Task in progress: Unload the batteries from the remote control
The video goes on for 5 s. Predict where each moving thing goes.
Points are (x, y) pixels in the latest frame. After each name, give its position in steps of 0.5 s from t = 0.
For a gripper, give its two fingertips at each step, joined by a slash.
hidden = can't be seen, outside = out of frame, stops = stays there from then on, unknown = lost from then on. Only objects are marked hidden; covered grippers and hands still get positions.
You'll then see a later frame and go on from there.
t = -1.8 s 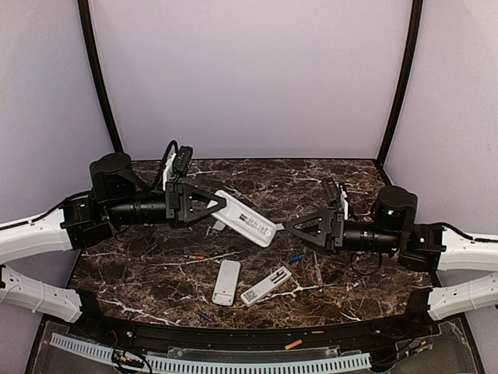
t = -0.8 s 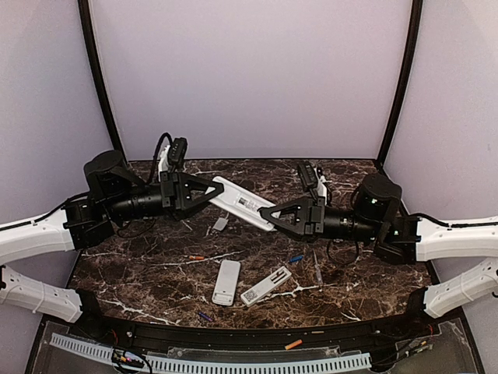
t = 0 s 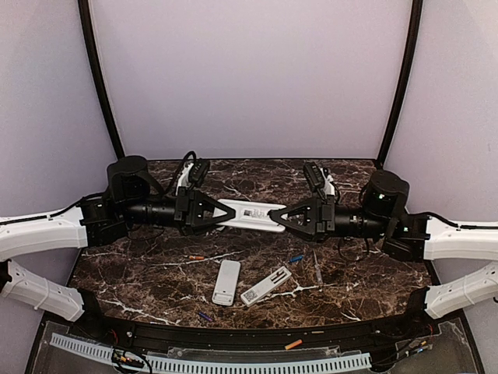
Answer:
white remote control: (250, 216) (248, 227) (233, 223) (220, 221) (223, 214) (228, 221) (232, 228) (236, 235) (239, 240) (241, 243) (241, 244)
white battery cover: (268, 218) (265, 235) (248, 230) (233, 228) (236, 222) (240, 230) (243, 238) (248, 246) (250, 252) (251, 255) (251, 256)
clear-handled screwdriver: (317, 270) (317, 270) (317, 270) (317, 270) (317, 270) (303, 267) (288, 264) (276, 268) (270, 272) stops
robot's left gripper: (233, 219)/(234, 215) (233, 219)/(234, 218) (219, 217)/(221, 214) (208, 217)/(209, 214) (212, 207)/(213, 205) (216, 214)/(217, 212) (222, 219)/(223, 217) (229, 230)/(230, 228) (231, 233)/(232, 231) (232, 235)/(233, 233) (232, 236)/(234, 235)
robot's right gripper: (273, 217)/(273, 219) (278, 220)/(282, 230) (301, 254)/(315, 260) (313, 284)/(325, 284) (315, 284)/(325, 283) (320, 283)/(323, 283) (301, 281)/(304, 280) (284, 291)/(287, 290) stops

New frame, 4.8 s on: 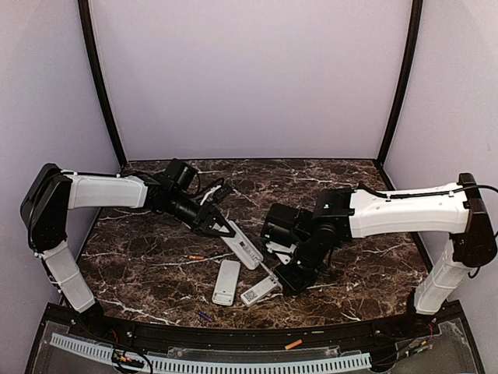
robot's left gripper: (232, 236)/(234, 235) (233, 235)/(234, 234) (232, 235)/(234, 234) (232, 235)/(234, 234) (232, 235)/(234, 234) (232, 235)/(234, 234) (232, 235)/(234, 234) (232, 235)/(234, 234) (232, 236)/(234, 235) (229, 237)/(231, 236) (225, 229)/(227, 228)
robot's right gripper: (287, 293)/(289, 292) (286, 294)/(288, 292) (285, 296)/(287, 294) (285, 296)/(287, 294) (285, 297)/(287, 295) (285, 295)/(288, 294) (285, 295)/(288, 293) (285, 293)/(288, 291) (283, 286)/(285, 284) (272, 277)/(275, 276) (276, 274)/(278, 273)

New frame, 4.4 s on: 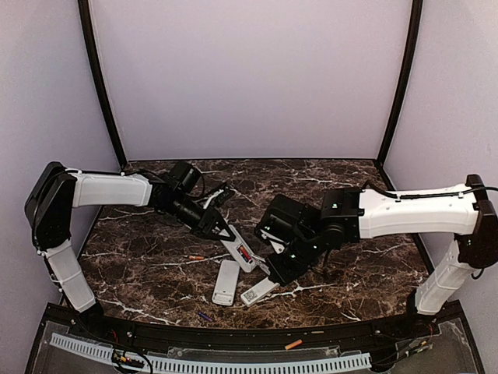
white remote control: (237, 248) (236, 241) (234, 234) (236, 236) (238, 239) (239, 236) (240, 232) (237, 230) (229, 231) (234, 242) (244, 253)
clear-handled screwdriver: (264, 266) (263, 266) (262, 266) (263, 266) (263, 267) (261, 265) (259, 263) (259, 252) (260, 237) (271, 233) (274, 231)
robot's left gripper: (231, 239)/(233, 238) (225, 232)/(227, 232) (226, 225)/(228, 225) (230, 230)/(232, 230) (231, 231)/(232, 231) (231, 231)/(233, 231) (233, 227)/(235, 227) (232, 222)/(235, 222) (222, 224)/(225, 223) (226, 236)/(228, 235) (239, 245)/(243, 243)
robot's right gripper: (273, 278)/(276, 277) (274, 273)/(277, 272) (275, 281)/(277, 279) (273, 283)/(276, 282) (273, 281)/(276, 280) (271, 281)/(273, 280) (265, 276)/(268, 276) (263, 267)/(266, 267) (265, 246)/(268, 246) (278, 241)/(280, 241) (281, 241)/(284, 240)

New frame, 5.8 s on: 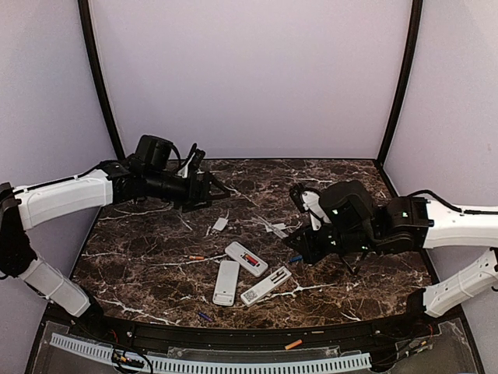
clear-handled screwdriver: (275, 229) (260, 228) (256, 230) (255, 230) (253, 227) (249, 214) (246, 198) (244, 197) (242, 195) (278, 217) (283, 260)
robot's left gripper: (212, 204)/(230, 195) (231, 231)/(242, 213) (238, 229)/(243, 220) (242, 220)/(243, 218) (240, 218)/(241, 216) (232, 190)/(232, 189) (227, 182)/(227, 181) (226, 181)/(226, 180) (226, 180)/(225, 179) (223, 217)/(229, 205) (220, 249)/(233, 243)
robot's right gripper: (287, 241)/(289, 240) (271, 239)/(274, 236) (267, 239)/(269, 237) (267, 243)/(269, 240) (262, 244)/(283, 226) (270, 216)/(290, 221) (257, 191)/(265, 199) (240, 194)/(245, 198) (242, 193)/(243, 194) (276, 217)/(279, 218) (279, 262)/(282, 262)

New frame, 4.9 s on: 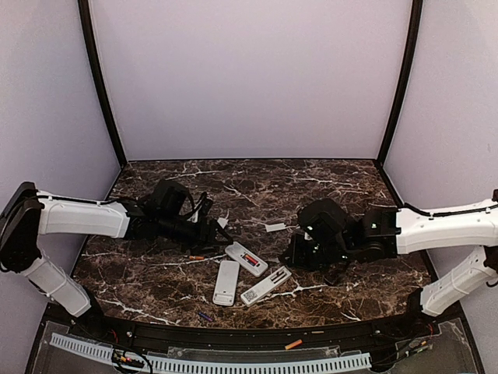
clear-handled screwdriver: (284, 259) (276, 267) (275, 265) (271, 265) (271, 265) (271, 265) (277, 264) (280, 248) (274, 256) (272, 262) (272, 268)
robot's left gripper: (219, 249)/(232, 242) (219, 253)/(232, 250) (219, 253)/(232, 250) (219, 253)/(233, 250) (221, 251)/(236, 246) (226, 251)/(239, 245) (238, 246)/(243, 243) (239, 244)/(242, 242) (241, 245)/(243, 244) stops
robot's right gripper: (282, 258)/(285, 259) (272, 264)/(275, 265) (272, 263)/(274, 263) (268, 262)/(271, 263) (270, 262)/(273, 263) (270, 262)/(273, 263) (272, 261)/(275, 262) (280, 245)/(283, 246) (278, 255)/(281, 255) (271, 268)/(273, 267) (272, 272)/(275, 271)

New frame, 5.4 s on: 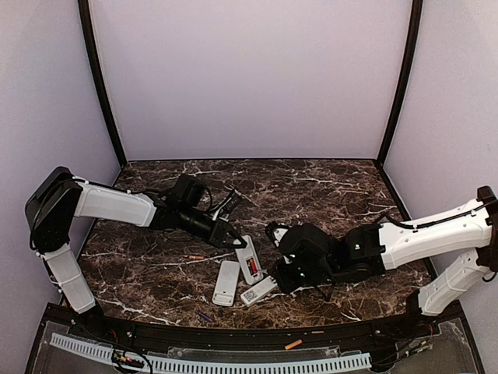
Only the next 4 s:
clear-handled screwdriver: (271, 273) (270, 272) (269, 272) (269, 272) (269, 271) (271, 268) (265, 258) (266, 252) (272, 262)
robot's right gripper: (271, 272)/(274, 271) (267, 273)/(269, 271) (268, 271)/(270, 269) (268, 270)/(271, 269) (268, 271)/(271, 269) (269, 268)/(271, 266) (270, 256)/(272, 255) (270, 246)/(273, 246) (274, 263)/(277, 263)

